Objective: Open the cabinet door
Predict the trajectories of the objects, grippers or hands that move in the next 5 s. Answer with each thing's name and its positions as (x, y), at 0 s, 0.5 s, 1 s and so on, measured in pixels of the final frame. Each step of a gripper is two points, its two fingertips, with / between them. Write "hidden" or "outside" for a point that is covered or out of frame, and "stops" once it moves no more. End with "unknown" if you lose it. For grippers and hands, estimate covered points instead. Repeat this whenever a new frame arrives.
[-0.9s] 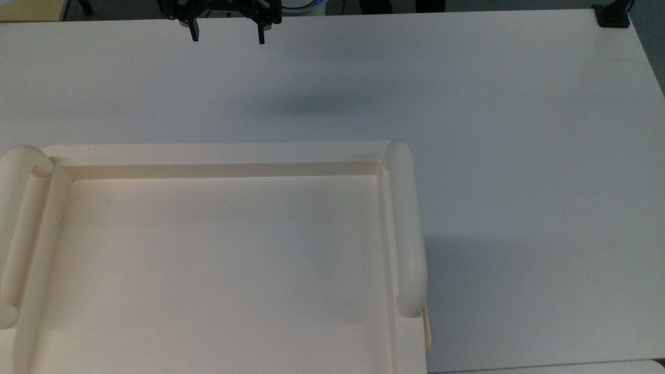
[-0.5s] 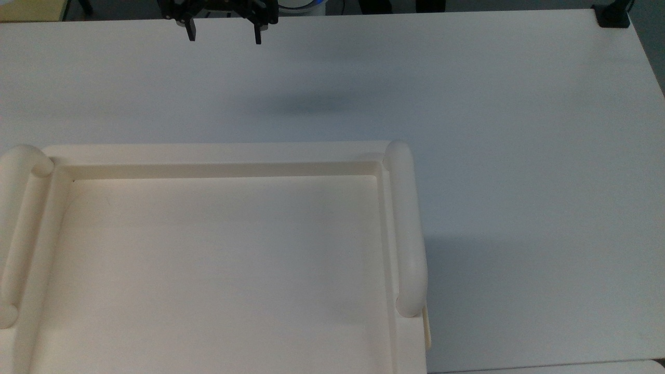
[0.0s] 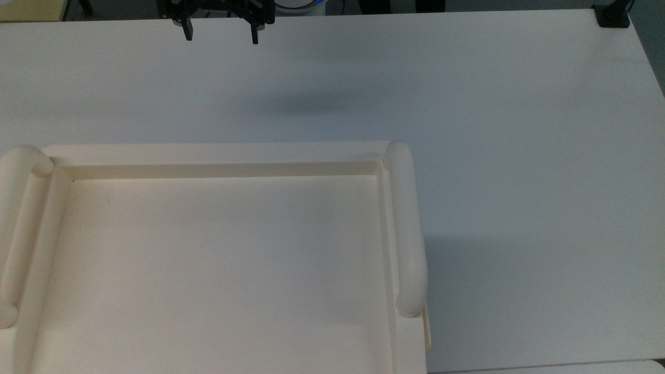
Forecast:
gripper: (196, 39)/(256, 43) (198, 43)/(258, 47) (252, 107)/(313, 109) (268, 140)/(338, 142) (296, 162)/(368, 161) (304, 177)/(376, 176) (323, 189)/(354, 189) (333, 187)/(346, 187) (296, 147)/(333, 150) (267, 70)/(334, 77) (275, 45)/(354, 48)

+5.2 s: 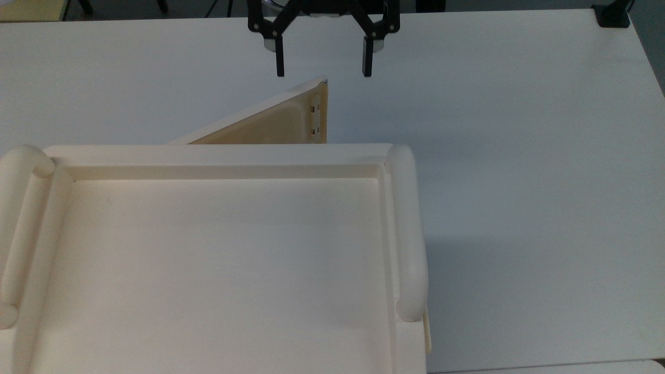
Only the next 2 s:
cream cabinet door: (230, 149) (230, 149) (203, 127) (159, 109) (134, 106)
gripper: (284, 74)/(363, 75) (310, 120)/(386, 117) (285, 93)/(352, 91) (270, 75)/(333, 74) (240, 69)/(300, 72)

